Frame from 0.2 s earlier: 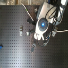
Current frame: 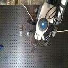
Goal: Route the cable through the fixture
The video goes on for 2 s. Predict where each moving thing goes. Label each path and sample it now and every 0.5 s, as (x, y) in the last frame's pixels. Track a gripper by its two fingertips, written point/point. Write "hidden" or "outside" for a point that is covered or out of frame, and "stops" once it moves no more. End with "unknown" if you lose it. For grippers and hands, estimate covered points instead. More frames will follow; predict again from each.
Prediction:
white cable: (41, 31) (40, 30) (40, 30) (40, 30) (41, 31)
robot's right gripper: (39, 29)/(40, 29) (39, 29)/(40, 28) (39, 29)/(39, 29) (39, 30)/(40, 30) (39, 31)/(40, 30)

